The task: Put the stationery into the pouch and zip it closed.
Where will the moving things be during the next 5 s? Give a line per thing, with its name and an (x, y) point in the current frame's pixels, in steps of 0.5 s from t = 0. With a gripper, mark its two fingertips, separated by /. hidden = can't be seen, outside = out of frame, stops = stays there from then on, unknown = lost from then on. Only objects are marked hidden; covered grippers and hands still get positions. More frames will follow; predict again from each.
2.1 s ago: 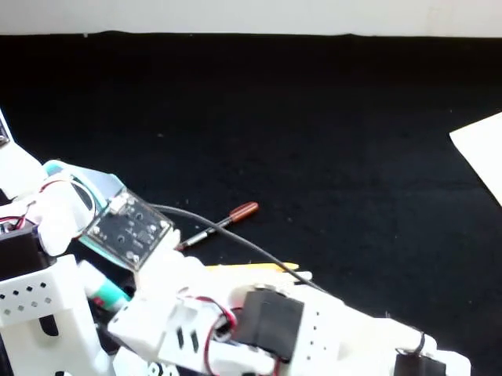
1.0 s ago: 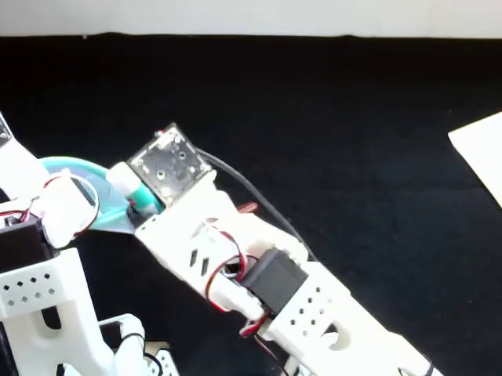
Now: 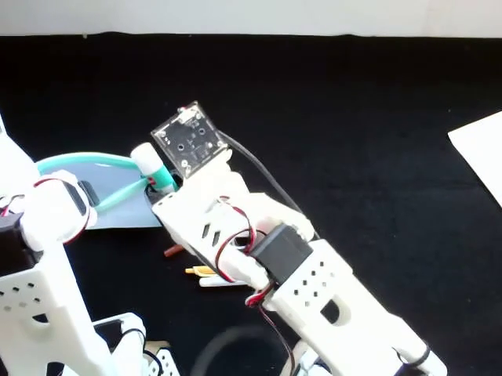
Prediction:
mesh pouch with mint zipper: (94, 191) (83, 190) (77, 189) (79, 189) (81, 189) (85, 193) (91, 199) (96, 201) (97, 204) stops
green glue stick with white cap: (155, 170) (149, 184) (145, 193) (144, 195) (143, 196) (145, 197) (148, 197) (144, 181) (100, 149) (81, 145) (93, 172)
left gripper: (89, 202)/(94, 193) (74, 202)/(77, 192) (58, 198)/(60, 188) (41, 189)/(44, 179) (28, 183)/(30, 174) (29, 190)/(31, 180) (39, 197)/(42, 188) (43, 198)/(46, 189) (44, 201)/(47, 192) stops
right gripper: (149, 189)/(172, 174) (140, 201)/(163, 186) (134, 209)/(158, 193) (133, 211)/(157, 195) (132, 213)/(156, 196) (133, 214)/(157, 198) (135, 211)/(160, 196) (130, 192)/(157, 178) (77, 154)/(113, 140) (57, 149)/(93, 136) (60, 157)/(89, 137)

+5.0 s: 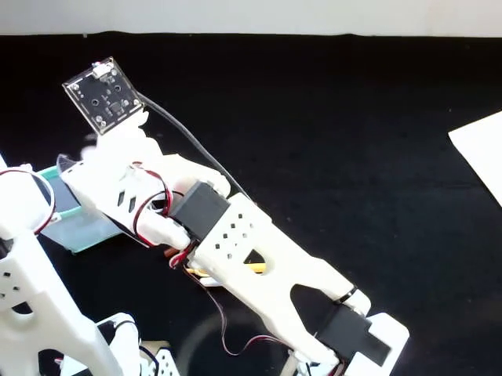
green glue stick with white cap: (93, 172) (83, 199) (83, 199) (83, 199) (83, 199) (82, 200) (81, 201) (81, 202) (80, 203) (78, 205) hidden
yellow pen: (242, 269) (242, 269) (242, 269) (242, 269) (242, 269) (241, 271) (235, 260) (226, 241) (210, 207) (164, 119) (101, 82)
white pen: (256, 279) (256, 279) (256, 279) (256, 279) (255, 280) (254, 283) (255, 286) (256, 290) stops
left gripper: (45, 202)/(47, 193) (45, 202)/(47, 193) (45, 202)/(47, 193) (45, 202)/(47, 193) (45, 202)/(47, 193) (45, 202)/(47, 193) (45, 202)/(47, 193) (45, 202)/(47, 193) (45, 203)/(48, 194) (51, 207)/(53, 198) (62, 205)/(64, 195)
right gripper: (60, 157)/(89, 137) (71, 132)/(112, 111) (265, 67)/(307, 70) (245, 199)/(266, 186) (234, 278)/(241, 257) (236, 277)/(240, 262) (232, 266)/(236, 254) (223, 248)/(230, 236) (207, 215)/(218, 204) (158, 129)/(176, 120) (96, 103)/(115, 93)

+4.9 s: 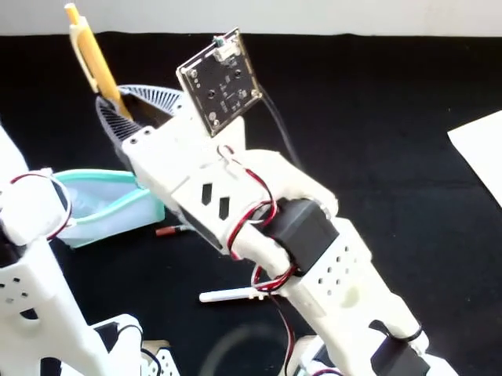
mesh pouch with mint zipper: (105, 206) (107, 204) (108, 202) (108, 201) (108, 199) (108, 198) (108, 197) (116, 197) (130, 198) (136, 202) (115, 201)
yellow pen: (104, 77) (89, 103) (74, 130) (94, 142) (123, 149) (141, 192) hidden hidden (151, 203) hidden hidden
left gripper: (61, 205)/(64, 196) (63, 203)/(66, 194) (65, 201)/(68, 192) (66, 199)/(68, 189) (66, 196)/(68, 187) (65, 196)/(68, 186) (65, 196)/(67, 186) (74, 193)/(77, 184) (88, 191)/(93, 183) (98, 198)/(103, 190) (72, 201)/(76, 192)
right gripper: (99, 98)/(118, 89) (85, 122)/(103, 112) (70, 146)/(87, 136) (89, 154)/(105, 142) (117, 159)/(132, 145) (138, 200)/(150, 186) (139, 225)/(148, 210) (152, 216)/(160, 201) (167, 216)/(175, 201) (155, 215)/(168, 188) (218, 139)/(241, 128)

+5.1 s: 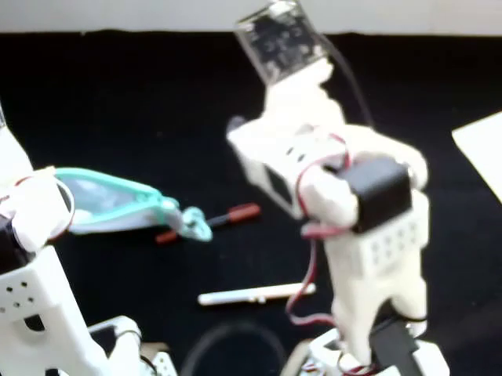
white pen: (256, 292) (256, 292) (256, 292) (257, 256) (257, 210) (179, 151) (81, 90) (67, 120) (60, 135) (64, 138) (71, 138)
right gripper: (234, 121)/(259, 115) (243, 203)/(259, 189) (253, 285)/(259, 263) (257, 266)/(264, 247) (261, 223)/(270, 208) (181, 174)/(196, 164) (80, 125)/(102, 117) (68, 153)/(88, 145) (64, 168)/(93, 152) (71, 172)/(109, 149) (104, 168)/(140, 146)

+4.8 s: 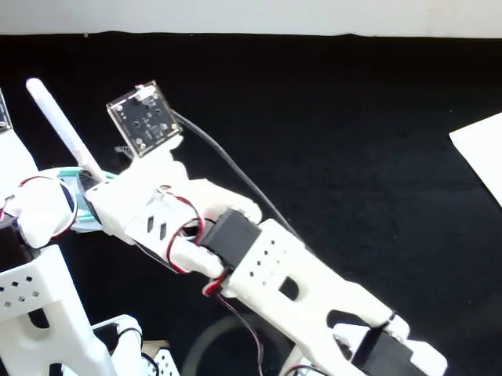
mesh pouch with mint zipper: (111, 201) (111, 201) (111, 201) (107, 200) (101, 199) (96, 198) stops
black marker with brown caps: hidden hidden (209, 223) (209, 223) (209, 223) (212, 219) (223, 196) (218, 165) (146, 95) (90, 68) (58, 105)
left gripper: (67, 202)/(71, 193) (67, 202)/(71, 193) (67, 202)/(71, 193) (62, 202)/(65, 193) (52, 203)/(54, 194) (44, 203)/(46, 194) stops
right gripper: (81, 172)/(117, 149) (140, 161)/(175, 143) (198, 149)/(234, 137) (220, 167)/(247, 153) (216, 205)/(230, 183) (215, 230)/(218, 203) (222, 205)/(228, 186) (213, 174)/(222, 161) (139, 117)/(155, 108) (84, 97)/(104, 90) (57, 133)/(76, 124)

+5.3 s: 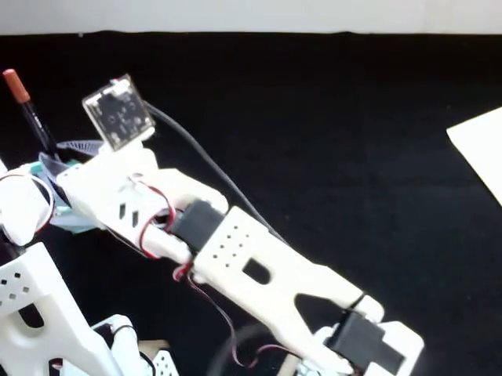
right gripper: (41, 154)/(59, 145) (55, 137)/(81, 123) (69, 120)/(104, 102) (139, 107)/(178, 89) (205, 171)/(234, 148) (236, 202)/(261, 182) (210, 225)/(233, 201) (173, 233)/(195, 208) (162, 229)/(179, 212) (192, 201)/(204, 190) (248, 129)/(259, 115)

